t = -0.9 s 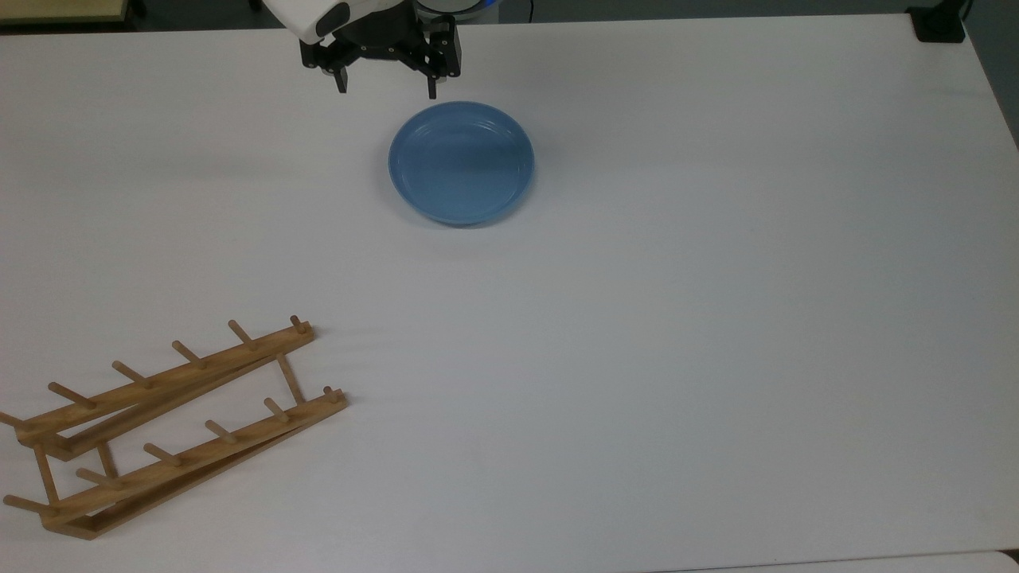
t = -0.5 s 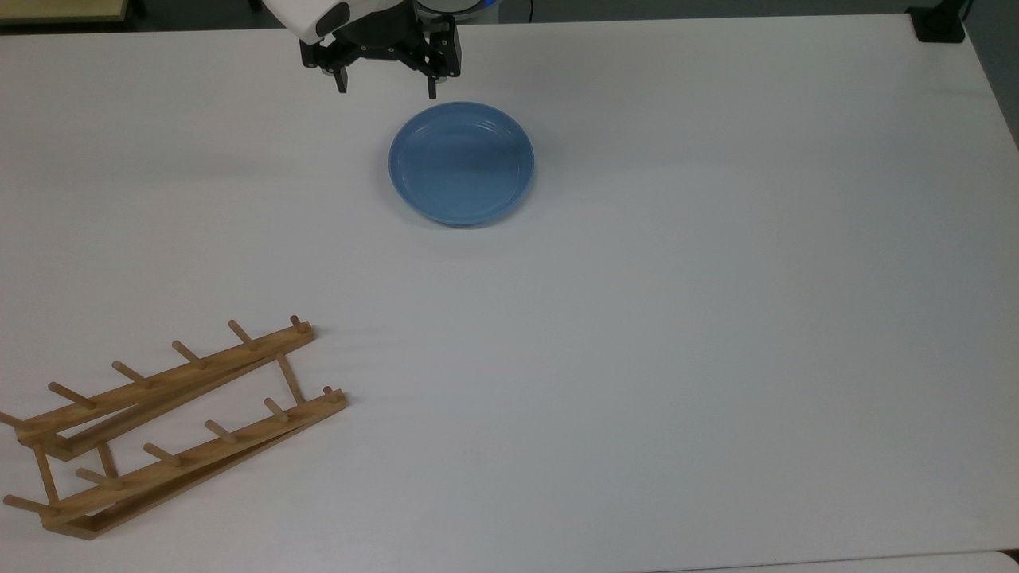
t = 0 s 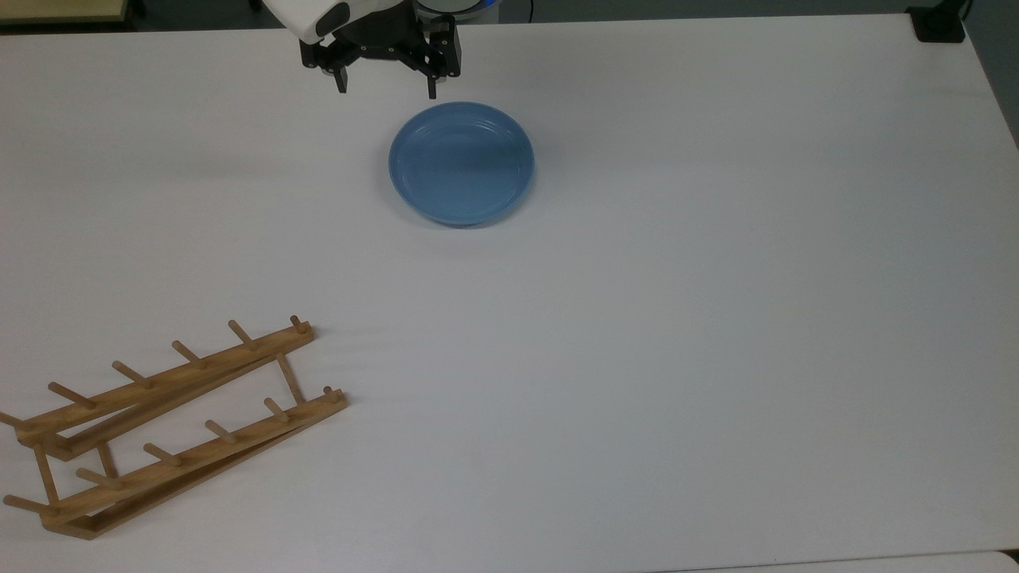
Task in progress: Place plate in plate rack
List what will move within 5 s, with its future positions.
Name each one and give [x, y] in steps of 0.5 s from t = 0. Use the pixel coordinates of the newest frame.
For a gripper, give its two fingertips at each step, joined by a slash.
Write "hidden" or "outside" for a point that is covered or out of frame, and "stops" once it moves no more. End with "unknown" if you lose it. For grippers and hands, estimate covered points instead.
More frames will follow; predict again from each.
blue plate: [462, 164] [462, 164] [462, 164] [462, 164] [462, 164] [468, 161] [478, 169] [475, 174] [429, 175] [295, 228] [204, 249]
gripper: [347, 85]/[429, 90] [361, 103]/[441, 103] [367, 140]/[439, 122] [367, 192]/[424, 177] [382, 197]/[421, 184] [399, 193]/[429, 181] [411, 188]/[414, 186] [404, 192]/[407, 191] [341, 176]/[345, 175] [199, 195]/[203, 195] [93, 183]/[98, 185]

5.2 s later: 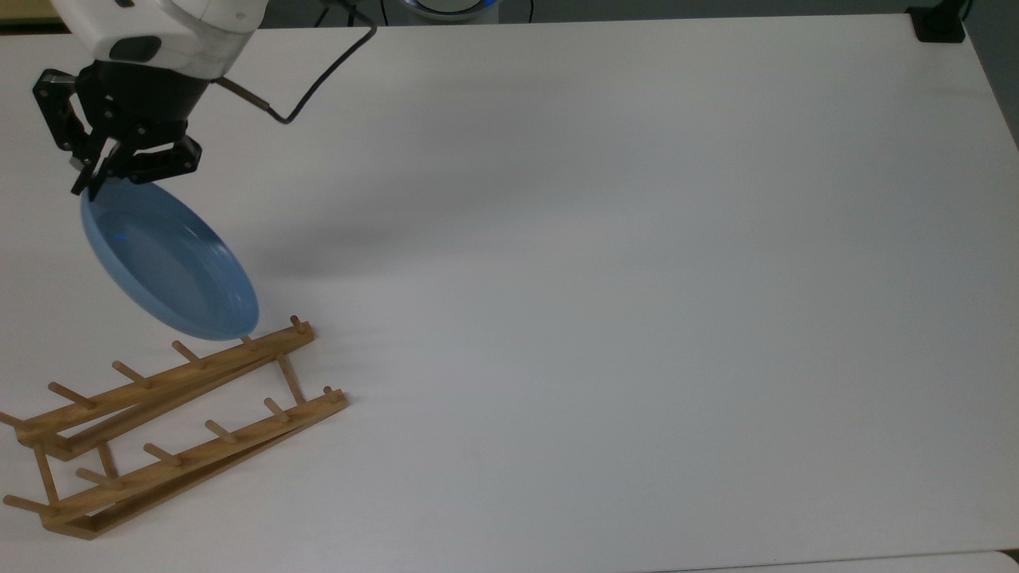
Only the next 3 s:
blue plate: [169, 256] [127, 279] [156, 332] [178, 364] [219, 379] [217, 370] [217, 368]
gripper: [79, 189]/[84, 192] [38, 201]/[43, 204] [78, 257]/[82, 260] [106, 297]/[111, 299] [146, 321]/[168, 331] [97, 297]/[188, 342] [259, 265]/[349, 300]

